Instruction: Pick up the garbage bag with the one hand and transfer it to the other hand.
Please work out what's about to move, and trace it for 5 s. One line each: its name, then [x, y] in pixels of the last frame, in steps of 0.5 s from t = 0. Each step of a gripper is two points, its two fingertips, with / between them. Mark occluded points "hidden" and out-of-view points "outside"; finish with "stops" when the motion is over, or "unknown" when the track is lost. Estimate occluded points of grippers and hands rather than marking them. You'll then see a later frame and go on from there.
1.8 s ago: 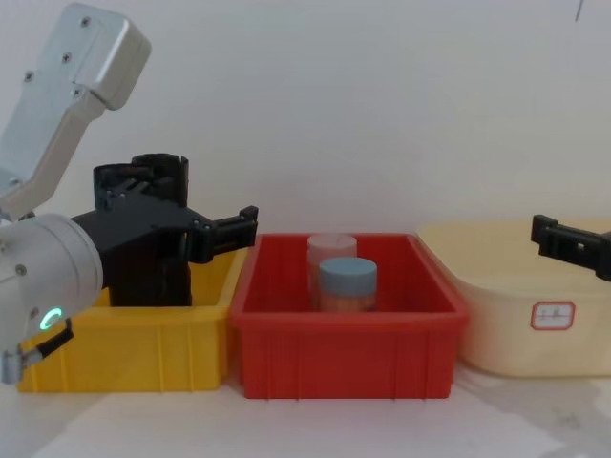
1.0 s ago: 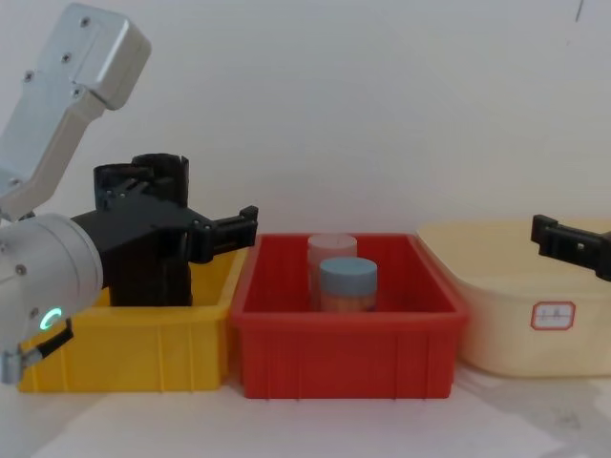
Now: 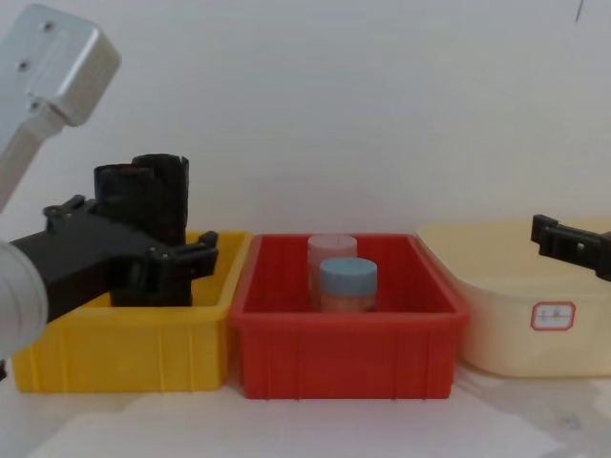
black garbage bag roll: [132, 259] [132, 259] [132, 259] [132, 259] [132, 259] [131, 258] [135, 251] [149, 235] [212, 150] [296, 94] [347, 98]
robot's left gripper: [129, 201]/[215, 241] [63, 197]/[157, 228] [51, 196]/[144, 221] [65, 194]/[150, 214] [76, 193]/[157, 211] [94, 194]/[169, 211] [115, 194]/[165, 204] [138, 171]/[176, 179] [201, 88]/[238, 99] [289, 17]/[328, 27] [338, 18]/[378, 26]

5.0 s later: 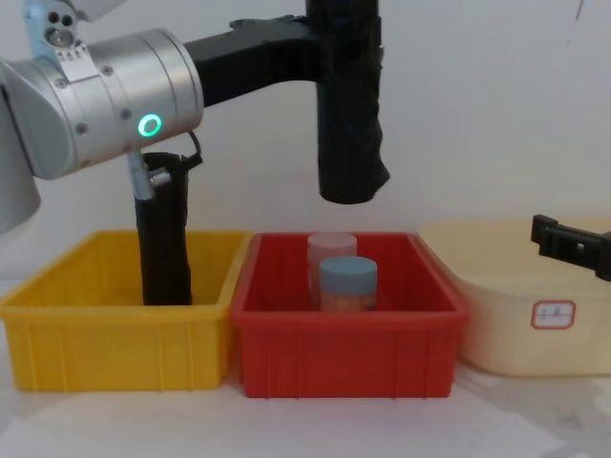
black garbage bag roll: [347, 98] [369, 103] [390, 107] [400, 109] [402, 109] [403, 109] [403, 109] [403, 109] [404, 107] [404, 105] [424, 94]
robot's left gripper: [338, 18]/[378, 26] [374, 27]/[414, 34] [385, 30]/[426, 36] [389, 30]/[429, 36] [390, 30]/[431, 36] [390, 30]/[431, 36] [390, 31]/[431, 36] [390, 30]/[431, 36] [390, 31]/[431, 36] [390, 30]/[431, 36] [375, 29]/[448, 39]
robot's right gripper: [534, 226]/outside [534, 225]/outside [519, 193]/[608, 172] [465, 178]/[552, 135] [414, 166]/[496, 118] [380, 173]/[457, 124] [361, 175]/[435, 126] [355, 174]/[426, 128] [362, 164]/[413, 131] [370, 159]/[405, 137] [376, 148]/[411, 128]

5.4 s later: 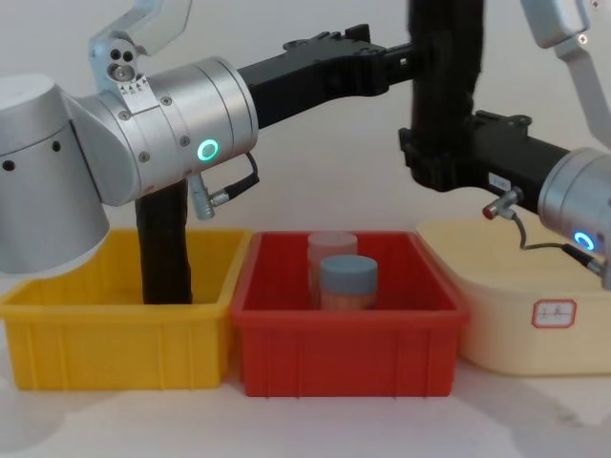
black garbage bag roll: [444, 82] [505, 90] [566, 98] [601, 115] [599, 146] [520, 218] [482, 255] [476, 260] stops
robot's left gripper: [372, 29]/[450, 39] [372, 29]/[450, 39] [372, 29]/[450, 39] [372, 29]/[450, 39] [372, 29]/[450, 39] [372, 29]/[450, 39] [372, 29]/[450, 39] [372, 27]/[450, 38] [336, 34]/[415, 52] [259, 39]/[341, 66] [185, 43]/[272, 74]
robot's right gripper: [404, 135]/[440, 118] [468, 127]/[504, 113] [529, 133]/[565, 119] [590, 151]/outside [604, 163]/outside [605, 161]/outside [603, 156]/outside [578, 160]/outside [537, 176]/[608, 136] [484, 191]/[550, 151] [407, 210]/[470, 174]

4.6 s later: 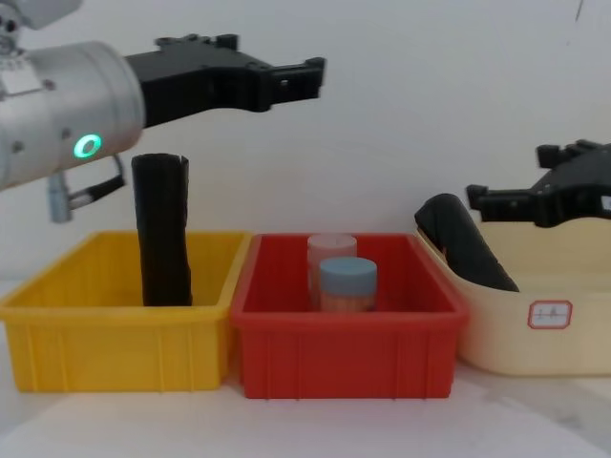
blue-lidded toothpick jar: [347, 306] [347, 306] [347, 306] [347, 306] [347, 306] [347, 306] [350, 305] [361, 253] [397, 172] [455, 121] [518, 121]
robot's left gripper: [240, 41]/[323, 68] [179, 42]/[266, 74] [160, 42]/[248, 75] [154, 42]/[243, 76] stops
robot's right gripper: [468, 195]/[533, 155] [393, 213]/[456, 178] [348, 230]/[413, 201] [327, 253]/[392, 226] [313, 272]/[377, 245] [310, 282]/[374, 254] [315, 284]/[364, 263] [324, 244]/[368, 228] [365, 133]/[411, 126] [428, 83]/[477, 76] [491, 87]/[542, 76]

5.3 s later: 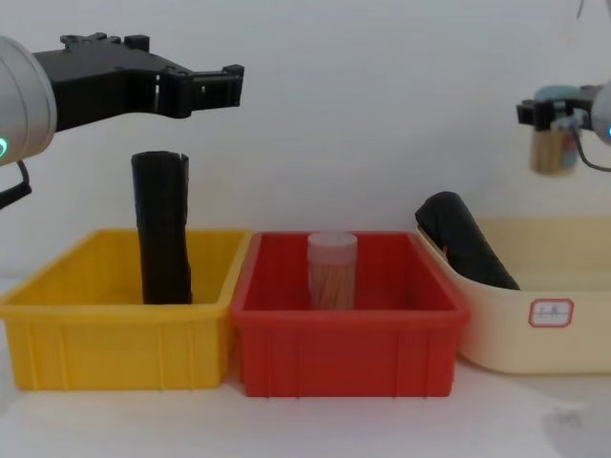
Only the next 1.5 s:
black garbage bag roll: [474, 261] [474, 261] [487, 282] [494, 298]
blue-lidded toothpick jar: [557, 131] [580, 170] [570, 236] [562, 271]
robot's right gripper: [528, 108]/[580, 93] [548, 149]/[598, 131] [541, 181]/[607, 157] [529, 168]/[602, 150]

